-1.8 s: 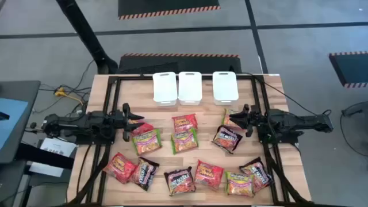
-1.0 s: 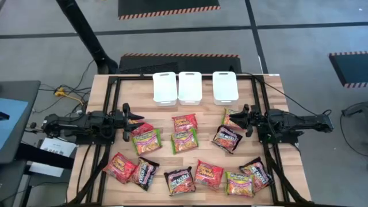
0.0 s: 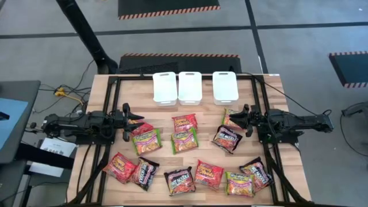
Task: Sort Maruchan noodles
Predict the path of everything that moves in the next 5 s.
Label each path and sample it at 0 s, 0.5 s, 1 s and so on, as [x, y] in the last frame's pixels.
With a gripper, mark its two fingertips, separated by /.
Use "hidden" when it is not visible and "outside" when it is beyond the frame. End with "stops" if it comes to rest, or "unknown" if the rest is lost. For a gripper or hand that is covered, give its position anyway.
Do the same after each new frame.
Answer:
robot's left gripper: [145, 119]/[145, 124] [145, 119]/[145, 124] [145, 119]/[145, 124] [145, 119]/[145, 123] [144, 117]/[144, 120] [136, 101]/[136, 103] [119, 89]/[119, 93] [128, 93]/[129, 97] stops
robot's right gripper: [229, 119]/[229, 116] [229, 119]/[229, 116] [229, 119]/[229, 116] [230, 118]/[229, 115] [232, 115]/[231, 113] [241, 104]/[240, 101] [262, 92]/[259, 86] [239, 104]/[240, 100] [227, 125]/[229, 121] [223, 132]/[225, 129] [223, 141]/[227, 136]

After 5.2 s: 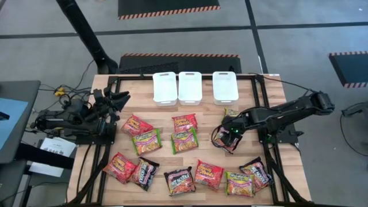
black noodle packet: [227, 139] [227, 139] [227, 139] [224, 139] [221, 139] [219, 134] [219, 117] [222, 90] [227, 73] stops
robot's left gripper: [129, 92]/[131, 96] [129, 92]/[130, 95] [129, 92]/[130, 95] [129, 91]/[130, 95] [129, 91]/[130, 95] [129, 91]/[130, 95] [128, 91]/[130, 94] [125, 87]/[127, 89] [123, 85]/[125, 87] stops
robot's right gripper: [223, 141]/[226, 137] [224, 138]/[227, 133] [226, 141]/[230, 136] [224, 141]/[228, 137] [222, 138]/[222, 138] [218, 136]/[218, 136] [218, 116]/[218, 116] [222, 87]/[222, 87] [229, 68]/[229, 68] [225, 72]/[225, 72] [224, 74]/[224, 73]

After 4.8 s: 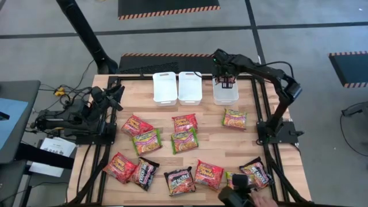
robot's left gripper: [121, 84]/[124, 86] [121, 84]/[124, 86] [121, 84]/[124, 86] [122, 84]/[125, 86] [122, 84]/[125, 86] [126, 88]/[129, 91] [126, 88]/[130, 93] [132, 89]/[135, 96] [153, 101]/[156, 109] [171, 115]/[172, 123] [182, 125]/[182, 133]
robot's right gripper: [224, 74]/[224, 73] [224, 74]/[224, 71] [225, 74]/[226, 69] [226, 74]/[227, 68] [227, 76]/[228, 70] [222, 74]/[225, 68] [211, 86]/[215, 80] [201, 96]/[205, 89] stops

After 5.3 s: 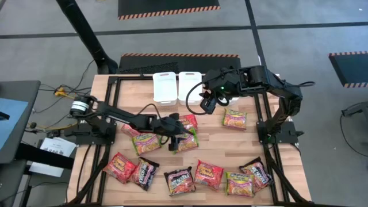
green noodle packet: [185, 141] [185, 140] [186, 137] [184, 135] [180, 134] [177, 127] [170, 105] [163, 80] [164, 72] stops
robot's left gripper: [187, 131]/[187, 139] [186, 137]/[185, 145] [183, 137]/[182, 143] [182, 144]/[182, 144] [180, 140]/[180, 140] [178, 133]/[178, 133] [169, 109]/[169, 109] [161, 84]/[161, 84] [162, 78]/[162, 78] stops
robot's right gripper: [200, 95]/[204, 88] [200, 95]/[204, 88] [199, 95]/[204, 88] [199, 94]/[203, 87] [199, 94]/[203, 87] [199, 93]/[203, 86] [197, 89]/[201, 82] [196, 85]/[201, 78] [196, 82]/[201, 75] [200, 69]/[206, 63] [204, 61]/[210, 56]

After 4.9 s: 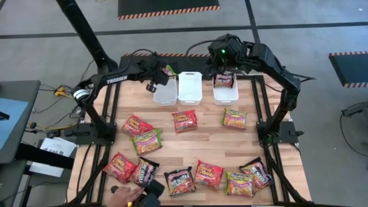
robot's left gripper: [164, 77]/[164, 77] [165, 77]/[165, 77] [166, 77]/[166, 79] [165, 79]/[165, 82] [164, 74]/[163, 77] [165, 77]/[165, 80] [165, 73]/[165, 76] [167, 75]/[167, 78] [169, 70]/[170, 73] [165, 66]/[166, 69] [143, 66]/[144, 70]
robot's right gripper: [204, 62]/[210, 57] [204, 61]/[210, 56] [204, 61]/[210, 56] [204, 61]/[210, 56] [205, 61]/[210, 56] [205, 62]/[211, 56] [205, 62]/[211, 56] [205, 62]/[211, 56] [206, 63]/[211, 57] [210, 71]/[215, 65] [207, 87]/[212, 82]

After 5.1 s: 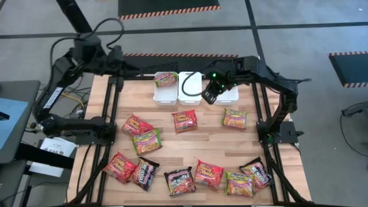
red noodle packet: [185, 121] [185, 121] [185, 121] [185, 121] [185, 121] [185, 120] [186, 120] [186, 120] [186, 119] [186, 104] [185, 78]
robot's left gripper: [139, 69]/[140, 72] [127, 80]/[127, 83] [125, 86]/[125, 89] stops
robot's right gripper: [206, 92]/[211, 86] [198, 110]/[202, 105] [191, 118]/[195, 111] [181, 124]/[183, 115] [183, 124]/[185, 116] [184, 126]/[186, 119] [185, 126]/[187, 119] [185, 125]/[185, 124] [184, 124]/[184, 124] [185, 104]/[185, 104] [186, 77]/[186, 77]

